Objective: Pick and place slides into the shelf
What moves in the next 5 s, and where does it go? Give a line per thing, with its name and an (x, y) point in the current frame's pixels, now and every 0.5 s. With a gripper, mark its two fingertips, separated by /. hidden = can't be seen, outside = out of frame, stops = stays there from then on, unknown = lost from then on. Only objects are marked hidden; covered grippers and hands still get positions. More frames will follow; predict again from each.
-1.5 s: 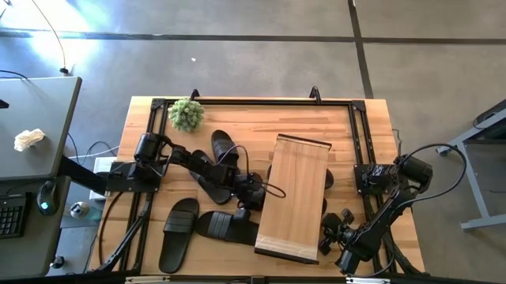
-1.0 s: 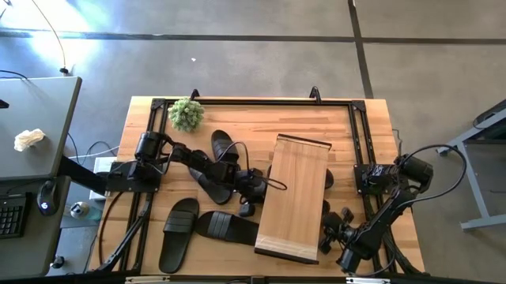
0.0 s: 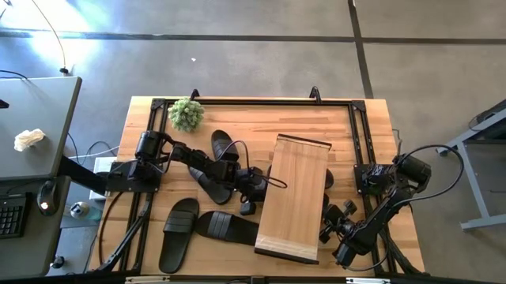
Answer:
robot's left gripper: (265, 200)/(265, 200) (264, 200)/(264, 200) (263, 198)/(263, 198) (256, 189)/(256, 189) (243, 176)/(243, 176) (234, 152)/(234, 152) (223, 155)/(224, 155) (224, 152)/(224, 152) (227, 151)/(227, 151) (231, 156)/(233, 163) (228, 155)/(231, 163)
robot's right gripper: (323, 212)/(323, 212) (325, 213)/(325, 213) (327, 213)/(327, 213) (327, 213)/(327, 213) (327, 213)/(327, 213) (328, 214)/(328, 214) (339, 222)/(339, 222) (340, 221)/(340, 221) (340, 219)/(340, 219) (345, 216)/(345, 216) (350, 216)/(350, 216)

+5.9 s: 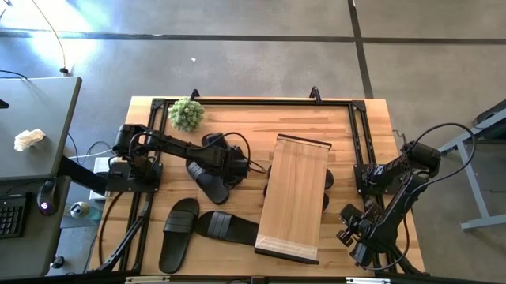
black slide sandal: (225, 160) (224, 160) (224, 159) (225, 157) (235, 148) (235, 125) (240, 120) (259, 131) (273, 156) (270, 183) (260, 187)
robot's left gripper: (224, 148)/(227, 156) (221, 148)/(223, 156) (216, 146)/(218, 152) (216, 147)/(216, 147) (227, 133)/(227, 133) (228, 108)/(228, 108) (229, 99)/(229, 99) (264, 116)/(264, 116) (278, 141)/(278, 141) (272, 177)/(272, 177) (265, 177)/(265, 177)
robot's right gripper: (351, 218)/(351, 218) (352, 219)/(352, 219) (351, 218)/(351, 218) (351, 218)/(351, 218) (359, 213)/(359, 213) (341, 187)/(341, 187) (357, 112)/(357, 112) (384, 83)/(384, 83) (359, 125)/(359, 125) (321, 182)/(321, 182) (310, 152)/(310, 151)

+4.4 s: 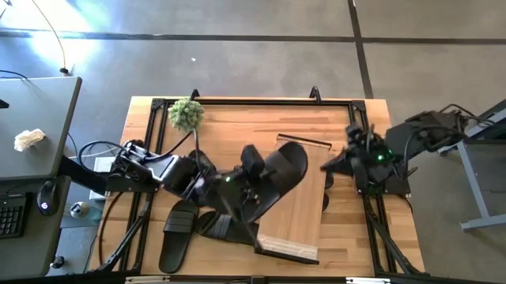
black slide sandal: (273, 181) (260, 187) (262, 186) (262, 185) (262, 185) (261, 184) (263, 177) (263, 166) (280, 131) (296, 143) (295, 170)
robot's left gripper: (276, 171)/(276, 171) (264, 179)/(264, 179) (267, 178)/(267, 178) (267, 177)/(267, 177) (267, 177)/(266, 177) (266, 177)/(266, 178) (257, 171)/(257, 172) (248, 167)/(247, 176) (230, 147)/(232, 156) (241, 138)/(244, 145) (265, 121)/(265, 125)
robot's right gripper: (322, 169)/(322, 169) (317, 155)/(317, 154) (304, 162)/(305, 156) (287, 162)/(288, 157) (284, 162)/(284, 158) (283, 157)/(283, 157) (284, 152)/(284, 152) (286, 144)/(286, 144) (309, 114)/(309, 114) (333, 131)/(333, 131) (333, 164)/(333, 164)

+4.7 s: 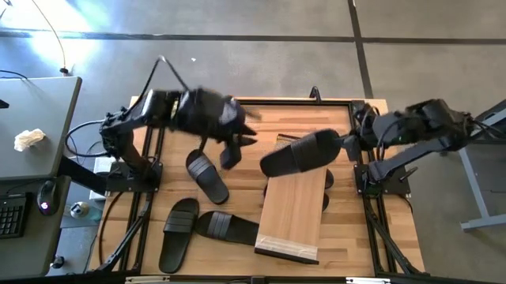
black slide sandal: (301, 153) (292, 181) (282, 208) (261, 222) (243, 206) (264, 158) (287, 128) (300, 116) (313, 105) (312, 112) (302, 131)
robot's left gripper: (257, 134)/(258, 140) (267, 126)/(267, 130) (265, 153)/(264, 155) (253, 135)/(252, 136) (230, 118)/(230, 118) (228, 112)/(228, 112) (252, 104)/(252, 106) (273, 111)/(271, 115) (288, 102)/(286, 108) (293, 106)/(292, 107) (284, 110)/(285, 111)
robot's right gripper: (333, 142)/(333, 142) (332, 183)/(332, 183) (325, 211)/(325, 211) (301, 223)/(301, 223) (268, 203)/(268, 203) (297, 148)/(297, 148) (338, 112)/(338, 112) (356, 101)/(356, 101) (356, 99)/(356, 99) (356, 100)/(357, 100) (359, 114)/(362, 111)

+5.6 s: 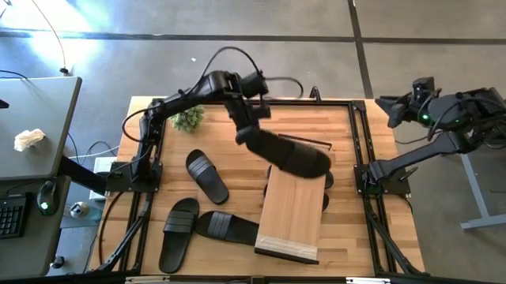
black slide sandal: (289, 154) (294, 161) (298, 169) (301, 172) (303, 176) (305, 180) (303, 183) (302, 183) (301, 185) (298, 184) (296, 183)
robot's left gripper: (261, 151)/(261, 152) (262, 160)/(261, 161) (270, 167)/(270, 168) (276, 173)/(277, 174) (280, 170)/(282, 172) (281, 183)/(283, 184) (281, 184)/(283, 185) (279, 184)/(285, 186) (266, 178)/(275, 184) (256, 170)/(264, 179) (254, 163)/(261, 172)
robot's right gripper: (373, 101)/(377, 99) (357, 179)/(349, 174) (333, 74)/(333, 69) (340, 71)/(341, 68) (334, 87)/(335, 84) (333, 92)/(333, 89) (332, 96)/(332, 93) (328, 98)/(329, 96) (328, 103)/(328, 100) stops

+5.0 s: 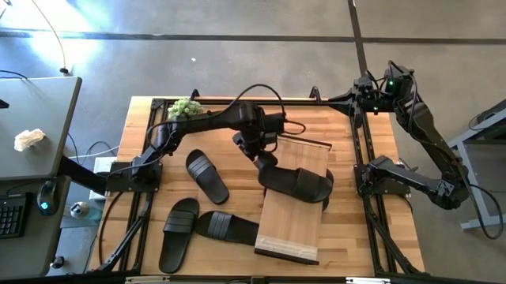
black slide sandal: (207, 177) (207, 177) (207, 177) (207, 177) (207, 177) (207, 177) (207, 177) (207, 175) (210, 170) (224, 154) (238, 137)
robot's left gripper: (254, 163)/(261, 172) (247, 146)/(255, 155) (247, 153)/(250, 167) (226, 197)/(228, 212) (190, 175)/(197, 186) (199, 168)/(206, 179) (193, 165)/(200, 174) (195, 161)/(199, 165) (196, 157)/(196, 158) (212, 137)/(212, 137) (235, 111)/(235, 111)

